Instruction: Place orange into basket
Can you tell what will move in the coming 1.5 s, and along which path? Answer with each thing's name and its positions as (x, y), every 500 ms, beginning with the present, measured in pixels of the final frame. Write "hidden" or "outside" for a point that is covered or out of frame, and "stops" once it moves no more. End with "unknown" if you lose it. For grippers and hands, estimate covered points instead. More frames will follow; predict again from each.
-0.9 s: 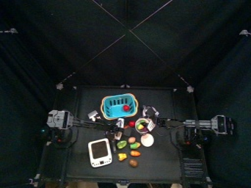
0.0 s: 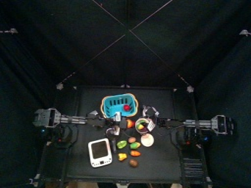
orange: (129, 124) (125, 109) (122, 106) hidden
robot's left gripper: (127, 120) (123, 107) stops

